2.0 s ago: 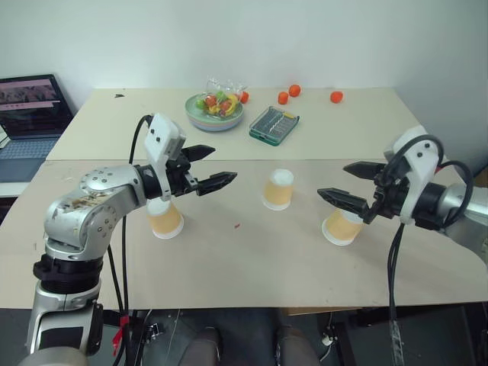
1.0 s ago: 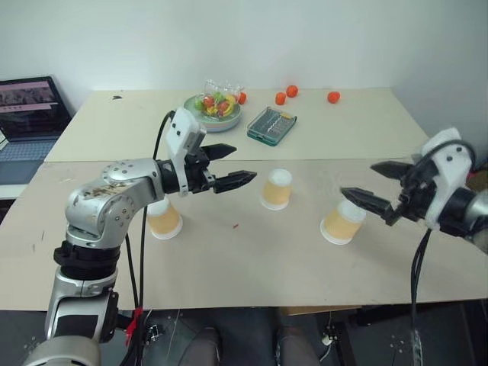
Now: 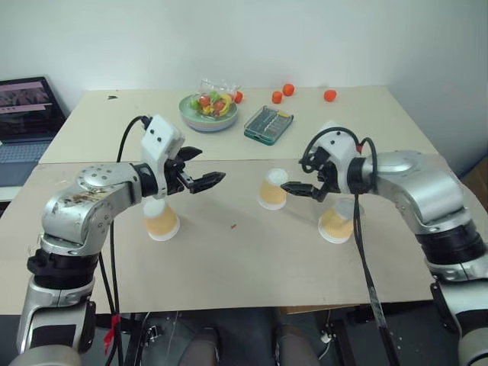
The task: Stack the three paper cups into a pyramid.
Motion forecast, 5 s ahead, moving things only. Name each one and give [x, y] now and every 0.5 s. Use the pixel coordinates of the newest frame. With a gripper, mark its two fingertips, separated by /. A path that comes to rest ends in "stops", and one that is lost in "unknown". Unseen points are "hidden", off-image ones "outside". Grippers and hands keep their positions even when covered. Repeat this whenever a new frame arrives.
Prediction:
tan and white paper cup: [272, 188] [272, 188] [272, 188] [272, 188] [272, 188] [272, 188] [267, 194] [238, 219] [224, 231] stops
left gripper: [203, 151]/[226, 175] [210, 152]/[234, 176] [212, 159]/[234, 183] [213, 161]/[236, 185] [214, 160]/[238, 185] [215, 161]/[239, 185] [197, 163]/[216, 197] [197, 152]/[214, 185] [201, 150]/[218, 183] [213, 154]/[227, 188] [229, 160]/[239, 195]
right gripper: [298, 162]/[280, 186] [284, 160]/[268, 184] [277, 164]/[264, 187] [277, 159]/[264, 183] [279, 169]/[266, 193] [280, 168]/[268, 188] [277, 171]/[265, 194] [246, 198]/[233, 220] [231, 208]/[219, 232] [268, 193]/[250, 218] [335, 169]/[311, 193]

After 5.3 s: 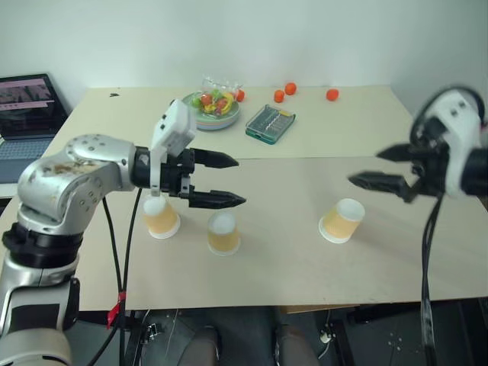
tan and white paper cup: [341, 221] [336, 218] [335, 218] [335, 218] [335, 217] [307, 215] [278, 223] [263, 230] [255, 232] stops
left gripper: [239, 164]/[246, 200] [244, 159]/[249, 196] [246, 160]/[252, 196] [247, 160]/[254, 197] [247, 158]/[255, 195] [245, 159]/[253, 197] [242, 159]/[252, 196] [243, 158]/[252, 196] [244, 158]/[253, 196] [246, 158]/[255, 196] [225, 148]/[236, 185]
right gripper: [376, 155]/[348, 178] [385, 201]/[360, 225] [371, 204]/[347, 226] [354, 199]/[335, 222] [343, 194]/[327, 214] [310, 189]/[298, 211] [278, 197]/[268, 220] [262, 204]/[252, 226] [253, 206]/[241, 230] [247, 198]/[231, 223] [266, 185]/[250, 211]

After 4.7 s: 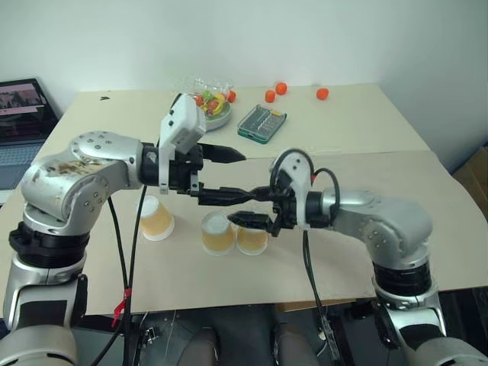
tan and white paper cup: [155, 218] [153, 219] [149, 220] [155, 218] [156, 217] [156, 217] [159, 218] [170, 143] [223, 146] [242, 169] [239, 193]
left gripper: [246, 158]/[255, 196] [210, 142]/[223, 177] [159, 134]/[178, 164] [122, 167]/[150, 184] [130, 188]/[159, 203] [140, 193]/[168, 207] [152, 194]/[172, 203] [163, 113]/[186, 129] [231, 112]/[244, 136] [255, 138]/[265, 164] [253, 164]/[262, 188]
right gripper: [245, 192]/[226, 217] [280, 179]/[266, 207] [300, 169]/[290, 197] [292, 171]/[283, 198] [291, 170]/[282, 198] [292, 169]/[283, 196] [295, 167]/[284, 196] [323, 173]/[310, 201] [316, 199]/[308, 233] [310, 194]/[300, 228] [310, 192]/[299, 224]

